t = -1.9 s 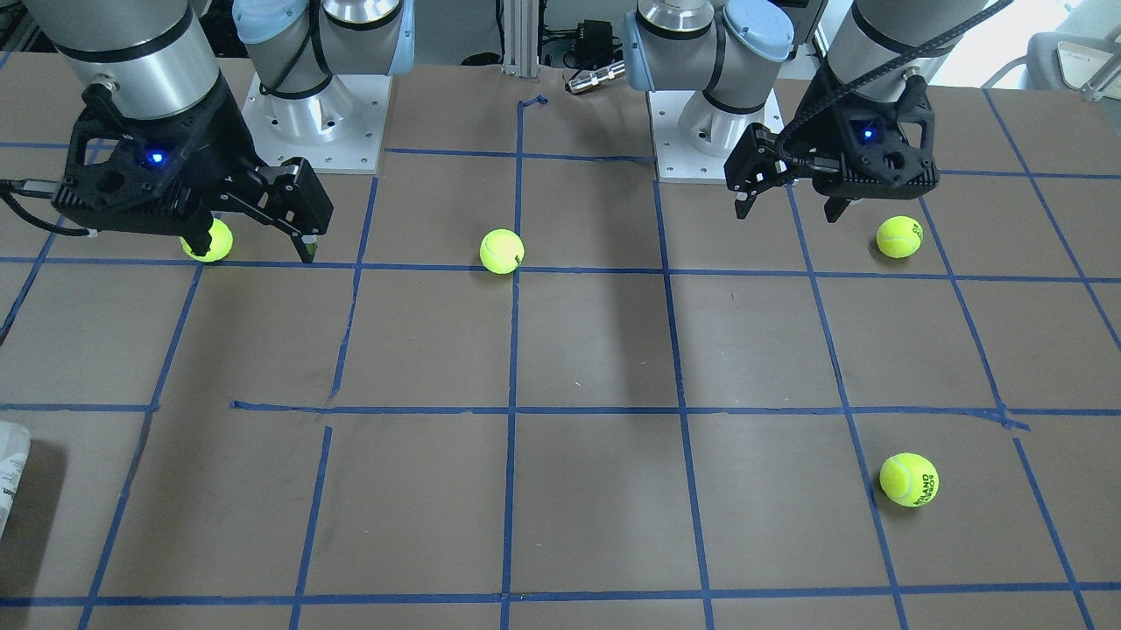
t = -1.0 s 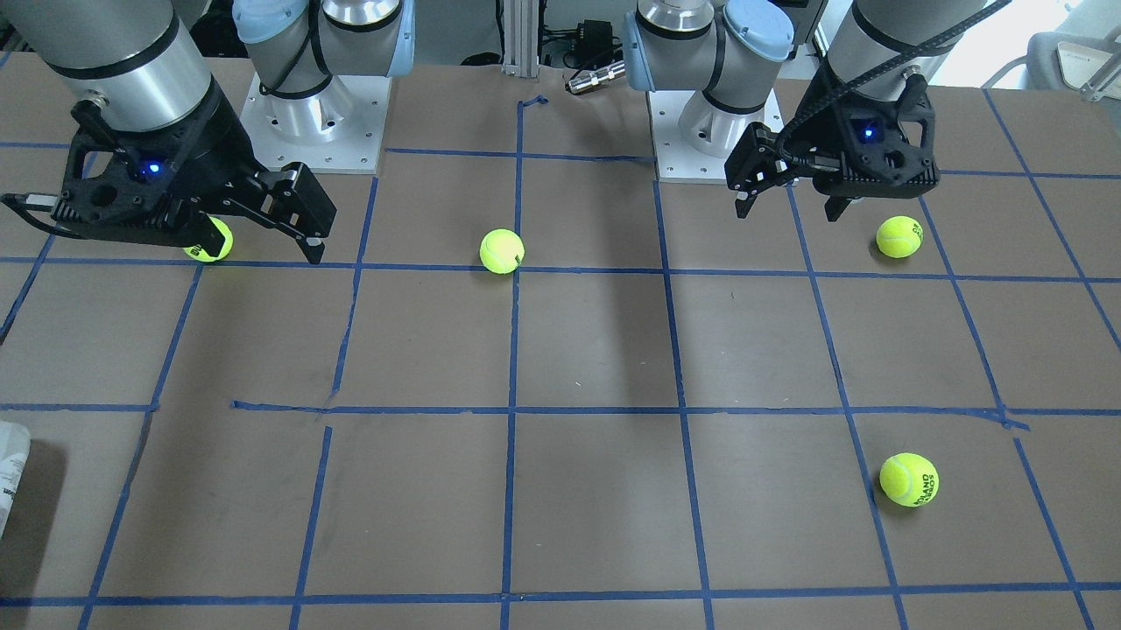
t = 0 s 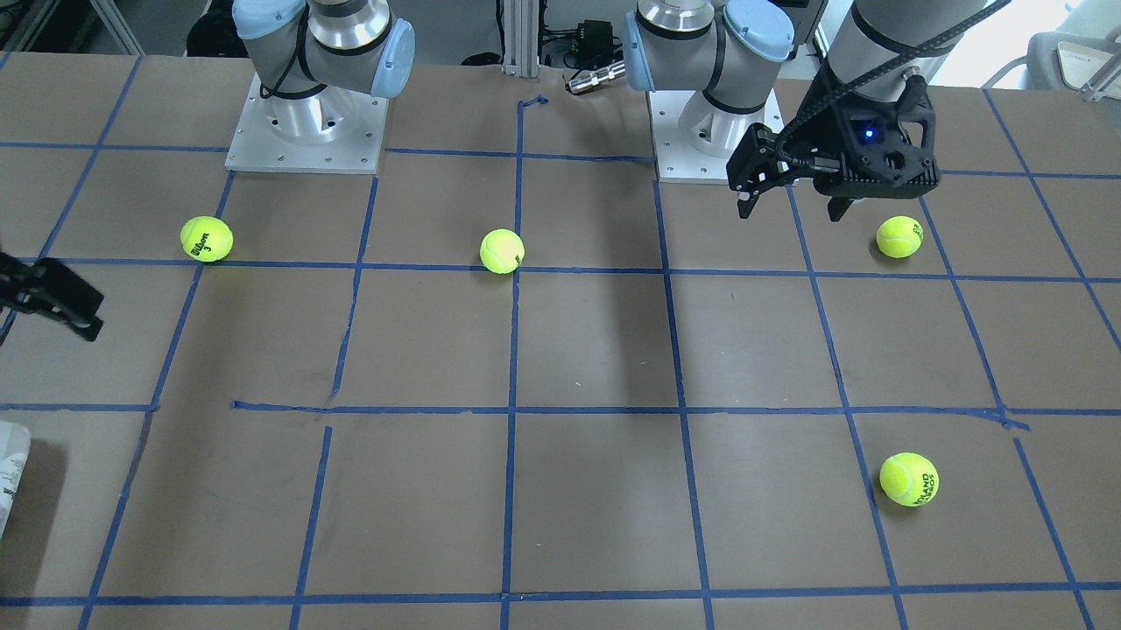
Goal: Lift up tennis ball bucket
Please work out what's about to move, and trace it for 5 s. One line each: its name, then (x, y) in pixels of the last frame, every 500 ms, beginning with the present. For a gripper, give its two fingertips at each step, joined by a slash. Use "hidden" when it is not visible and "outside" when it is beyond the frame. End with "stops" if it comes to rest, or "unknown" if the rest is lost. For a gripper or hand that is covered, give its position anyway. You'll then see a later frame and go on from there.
white and blue tennis ball can: (3, 472) (3, 472) (3, 472) (3, 472) (3, 472) (3, 472) (3, 472) (3, 472) (3, 472) (1, 470) (13, 501)
robot's right gripper: (91, 334)/outside outside outside outside (1, 504)/outside (0, 504)/outside (6, 512)/outside (9, 515)/outside (5, 515)/outside (1, 516)/outside (23, 518)/outside

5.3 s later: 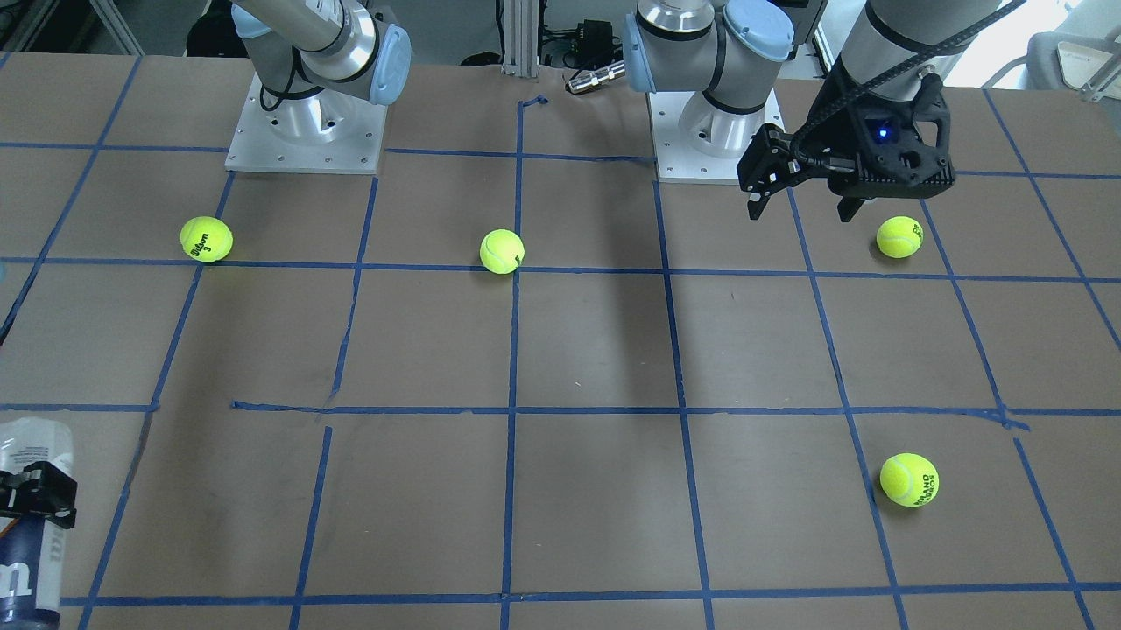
white and blue tennis ball can: (25, 529) (172, 532) (295, 514) (416, 493) (518, 470) (590, 441) (628, 425) (621, 428) (609, 437) stops
robot's left gripper: (837, 216)/(754, 214) (862, 215)/(779, 217) (882, 216)/(800, 221) (908, 220)/(827, 223) (926, 222)/(845, 222) (937, 230)/(858, 222) (927, 241)/(851, 230) (915, 247)/(841, 234) (912, 248)/(839, 234) (911, 250)/(837, 236) (899, 261)/(828, 245)
robot's right gripper: (65, 521)/outside (203, 516)/(130, 548) (320, 506)/(258, 550) (422, 479)/(378, 533) (532, 443)/(516, 497) (604, 407)/(605, 456) (627, 408)/(635, 450) (618, 404)/(625, 451) (613, 405)/(616, 453) (616, 401)/(619, 455) (604, 400)/(602, 458)

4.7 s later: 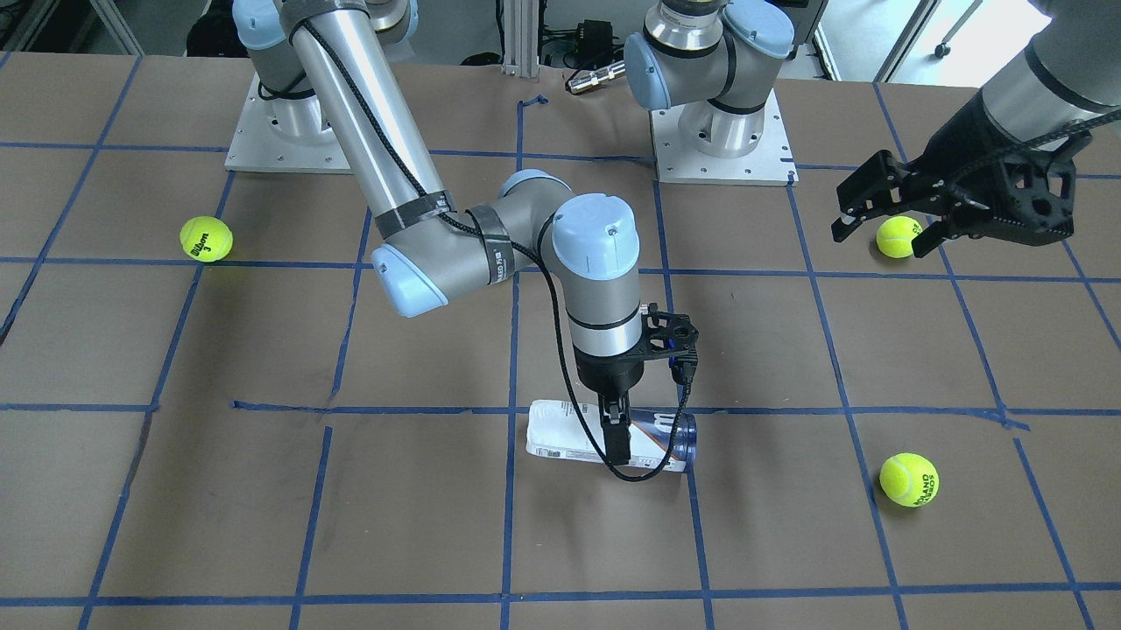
robot's left gripper: (910, 251)/(836, 237) (881, 282)/(813, 262) (827, 346)/(769, 320) (786, 390)/(737, 363) (749, 419)/(703, 393) (715, 437)/(675, 413) (689, 435)/(652, 414) (679, 432)/(648, 416) (669, 431)/(652, 424) (661, 430)/(658, 429) (649, 441)/(646, 440)
robot's right gripper: (616, 402)/(619, 456) (580, 395)/(569, 456) (427, 357)/(374, 426) (304, 287)/(207, 334) (270, 221)/(162, 227) (266, 199)/(165, 188) (267, 201)/(168, 188) (268, 204)/(170, 192) (270, 207)/(172, 194) stops

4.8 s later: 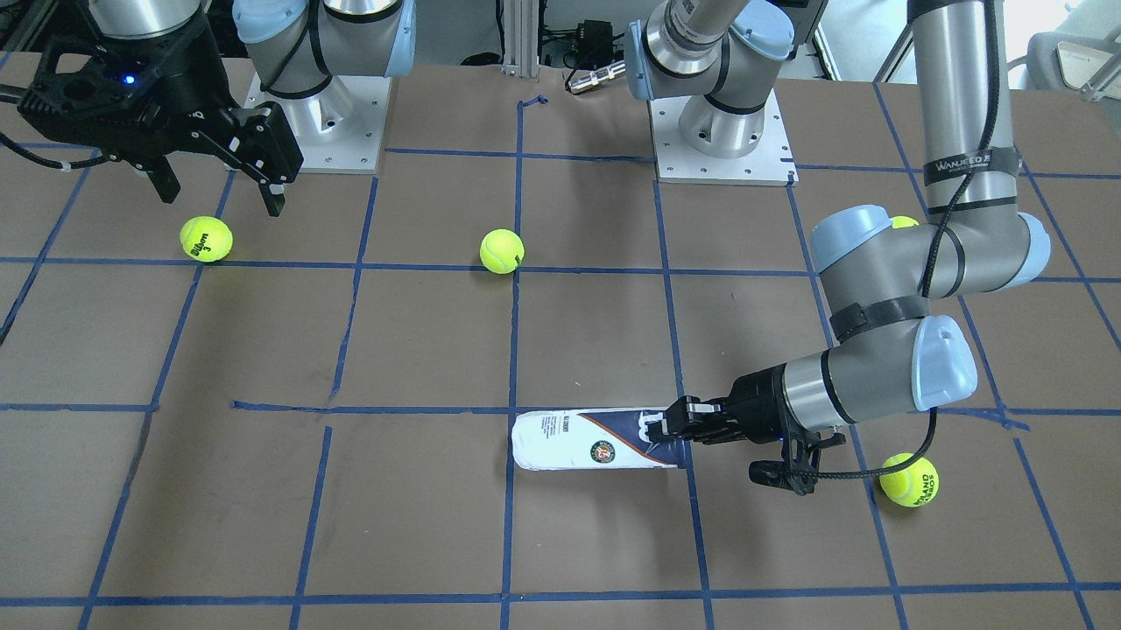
white and blue tennis ball can: (597, 439) (616, 448) (635, 458) (654, 469) (670, 477) (664, 475) stops
robot's left gripper: (654, 436)/(651, 435) (648, 442)/(648, 442) (666, 446)/(666, 446) (671, 448)/(671, 448) (661, 451)/(661, 451) (637, 457)/(637, 457) (631, 458)/(629, 458) (668, 449)/(596, 440) (697, 401)/(608, 391) (809, 342)/(715, 335) (849, 292)/(762, 285)

